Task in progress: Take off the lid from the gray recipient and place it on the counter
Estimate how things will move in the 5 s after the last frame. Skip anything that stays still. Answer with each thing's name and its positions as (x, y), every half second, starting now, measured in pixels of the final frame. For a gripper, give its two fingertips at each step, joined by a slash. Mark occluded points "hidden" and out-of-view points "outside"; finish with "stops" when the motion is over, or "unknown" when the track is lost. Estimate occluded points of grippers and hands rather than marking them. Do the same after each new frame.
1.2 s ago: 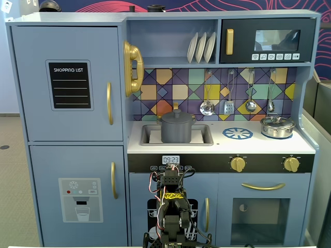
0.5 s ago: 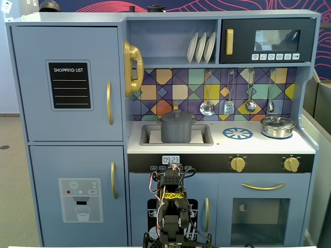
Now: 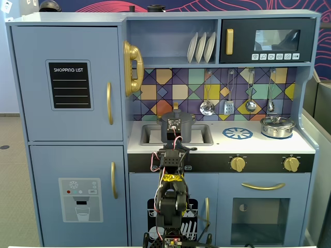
gray pot lid: (177, 117) (177, 117) (177, 117) (177, 117) (177, 117) (177, 117) (177, 117) (177, 117) (181, 117) (205, 121) (228, 126)
black robot gripper: (172, 140)/(176, 140) (175, 136)/(180, 136) (173, 125)/(178, 125) (170, 113)/(177, 113) (172, 112)/(184, 111) (173, 112)/(185, 111) (172, 112)/(182, 111) (172, 112)/(180, 112) (177, 111)/(184, 112) (200, 116)/(207, 116) (224, 120)/(231, 121)

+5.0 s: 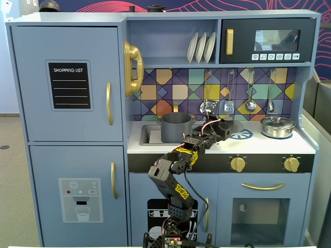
gray pot lid: (228, 126) (231, 135) (231, 142) stops
black robot gripper: (224, 120)/(231, 121) (227, 130)/(234, 132) (228, 136)/(235, 137) (229, 136)/(236, 137) (229, 135)/(241, 135) (211, 131)/(224, 129) (187, 141)/(199, 143) (178, 160)/(186, 161) (172, 179)/(176, 179) stops

